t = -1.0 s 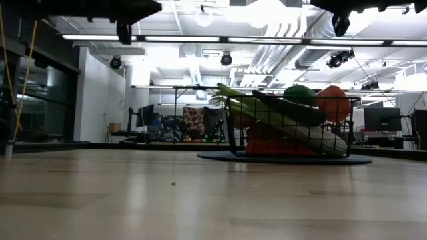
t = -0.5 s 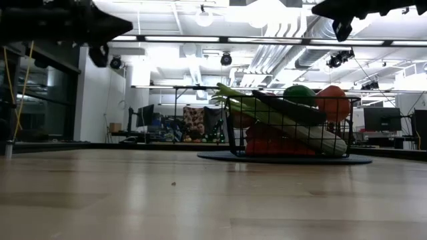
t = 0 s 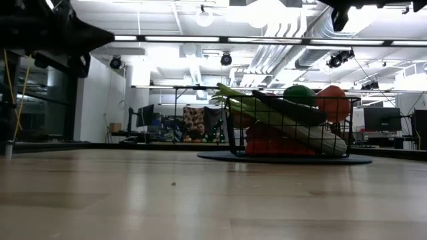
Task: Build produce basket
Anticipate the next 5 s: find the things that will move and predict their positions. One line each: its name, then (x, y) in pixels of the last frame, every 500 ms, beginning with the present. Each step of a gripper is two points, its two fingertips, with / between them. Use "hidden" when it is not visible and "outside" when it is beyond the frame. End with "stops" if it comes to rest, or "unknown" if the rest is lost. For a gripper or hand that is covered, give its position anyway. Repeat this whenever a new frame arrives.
robot's left gripper: (121, 39)/(121, 39) (114, 49)/(114, 49) (113, 52)/(113, 52) (115, 54)/(115, 54) (116, 55)/(115, 54) (116, 55)/(116, 55) (115, 52)/(115, 52) (115, 51)/(115, 51) (115, 52)/(115, 52) (113, 50)/(113, 50) (110, 47)/(109, 47)
robot's right gripper: outside outside outside outside outside (328, 31)/(328, 31) (332, 39)/(332, 39) (334, 71)/(334, 71) (331, 75)/(331, 75) (334, 58)/(334, 58) (334, 60)/(334, 60)

